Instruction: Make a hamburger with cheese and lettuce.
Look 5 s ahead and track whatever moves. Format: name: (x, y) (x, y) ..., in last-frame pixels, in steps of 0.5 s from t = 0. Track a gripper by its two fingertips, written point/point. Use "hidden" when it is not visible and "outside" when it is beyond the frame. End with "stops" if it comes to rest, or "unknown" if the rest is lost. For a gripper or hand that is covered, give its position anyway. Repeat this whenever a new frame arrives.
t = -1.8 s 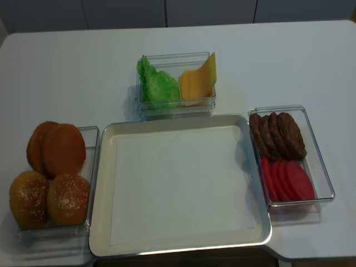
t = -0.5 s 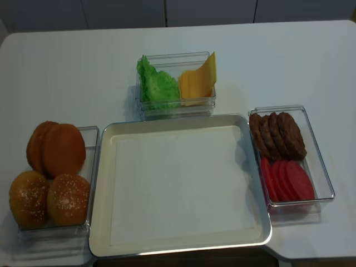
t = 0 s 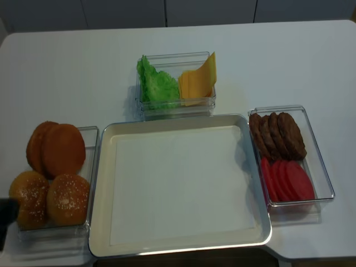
black robot gripper: (18, 206)/(6, 228) (27, 166)/(12, 176) (33, 141)/(16, 143) (34, 141)/(17, 140) (38, 124)/(21, 124) (43, 126)/(26, 127) (43, 131)/(27, 134) (44, 137)/(27, 140) (42, 139)/(26, 142) (41, 141)/(25, 144) (42, 142)/(26, 145)

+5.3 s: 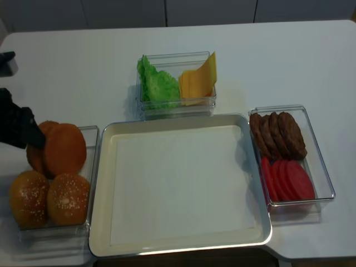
plain bottom bun: (45, 149) (45, 149) (45, 149) (44, 149) (42, 146) (38, 141) (29, 128) (21, 114) (49, 102) (112, 120) (152, 126)
plain bottom bun: (65, 150) (65, 150) (65, 150) (63, 149) (61, 148) (61, 148) (60, 146) stops
clear plastic bun bin: (59, 182) (59, 182) (59, 182) (59, 181) (58, 179) (58, 178) (57, 176) stops
golden sesame bun: (29, 200) (29, 200) (29, 200) (29, 199) (30, 198) (32, 196) (32, 190) stops
brown sesame bun: (68, 200) (68, 200) (68, 200) (68, 197) (67, 196) (67, 196) (67, 193) stops
black robot gripper: (44, 143)/(27, 146) (45, 143)/(27, 147) (43, 143)/(31, 146) (41, 144)/(32, 146) (38, 141)/(29, 144) (34, 136)/(25, 139) (24, 123)/(15, 127) (15, 108)/(6, 113) (43, 99)/(34, 103) (105, 116)/(97, 123) (145, 124)/(137, 132)

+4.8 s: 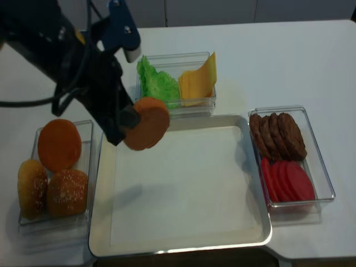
plain bottom bun: (146, 123) (159, 129) (172, 135) (183, 141) (185, 145) (185, 145) (185, 146) (186, 147) (186, 157) (185, 170) (185, 170)
black robot gripper: (138, 121)/(130, 129) (152, 127)/(146, 136) (166, 134)/(162, 143) (177, 140)/(175, 150) (180, 143)/(178, 153) (180, 143)/(178, 153) (180, 143)/(178, 154) (180, 145)/(179, 156) (181, 150)/(178, 165) (181, 162)/(175, 179) (180, 177)/(171, 185)

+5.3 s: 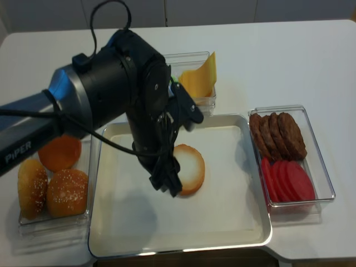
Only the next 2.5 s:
black robot gripper: (180, 187)/(170, 186) (199, 177)/(185, 182) (179, 173)/(163, 182) (130, 228)/(110, 241) outside outside

